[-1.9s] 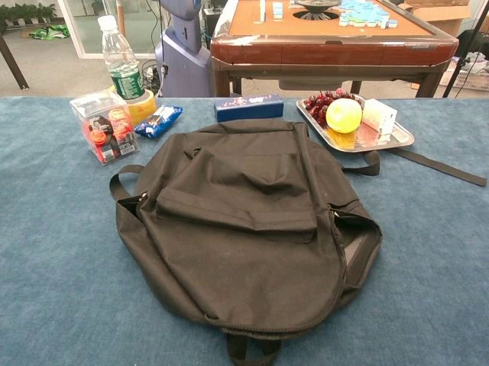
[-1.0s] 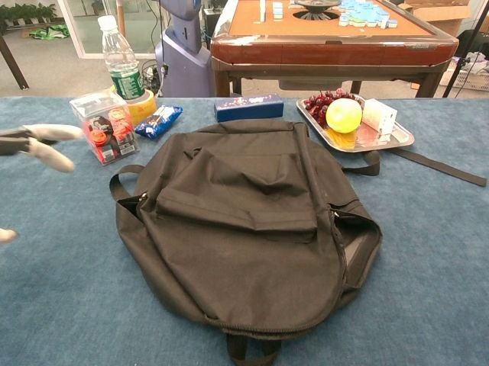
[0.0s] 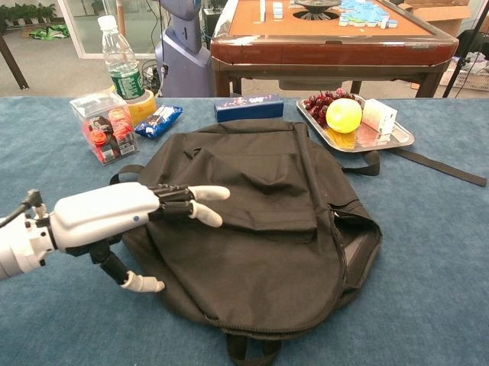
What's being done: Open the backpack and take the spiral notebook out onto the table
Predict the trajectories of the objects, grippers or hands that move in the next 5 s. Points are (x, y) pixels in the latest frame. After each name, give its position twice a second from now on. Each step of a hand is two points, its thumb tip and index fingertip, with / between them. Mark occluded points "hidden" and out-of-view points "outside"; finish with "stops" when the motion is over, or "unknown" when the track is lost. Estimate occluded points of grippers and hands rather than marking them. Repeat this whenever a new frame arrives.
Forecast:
black backpack: (248, 226) (248, 226) (248, 226) (248, 225) (245, 208) (244, 198) (245, 194) (244, 192) (242, 189) (240, 189) (237, 188)
left robot hand: (164, 287)/(221, 223) (198, 288)/(245, 232) (225, 287)/(251, 254) (220, 210)/(239, 198) (198, 128)/(218, 114) (199, 102)/(218, 90) (202, 98)/(220, 87) (200, 95)/(218, 84) (192, 91)/(210, 80) (187, 91)/(206, 79) (184, 90)/(203, 79)
right robot hand: outside outside outside outside outside (411, 268)/(364, 226) (342, 258)/(306, 218) (302, 264)/(269, 221) (283, 261)/(254, 219) (279, 257)/(251, 217) (269, 251)/(243, 214)

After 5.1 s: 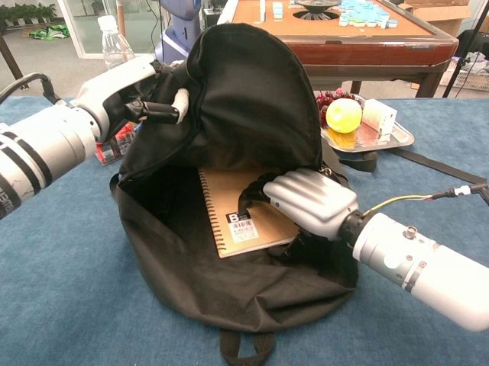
black backpack: (237, 188) (237, 187) (237, 185) (237, 183) (236, 184) (236, 185) (235, 188) (235, 194) (236, 203) (236, 212) (235, 223)
brown spiral notebook: (251, 204) (248, 190) (248, 184) (248, 182) (257, 183) (286, 173) (379, 106) (447, 88) (430, 133) (377, 169) (371, 184)
left robot hand: (183, 90)/(202, 79) (181, 88)/(200, 77) (183, 87)/(202, 76) (182, 84)/(201, 73) (182, 82)/(200, 72) (183, 83)/(200, 73) (178, 89)/(196, 79) (173, 96)/(190, 84) (170, 99)/(188, 81) (163, 102)/(183, 62) (134, 109)/(150, 55)
right robot hand: (267, 250)/(241, 213) (255, 217)/(236, 201) (256, 202)/(244, 197) (254, 190)/(241, 186) (259, 165)/(242, 159) (291, 111)/(270, 103) (410, 0)/(394, 0) (481, 0)/(466, 0) (446, 36)/(425, 45) (395, 73)/(374, 45) (408, 63)/(394, 5)

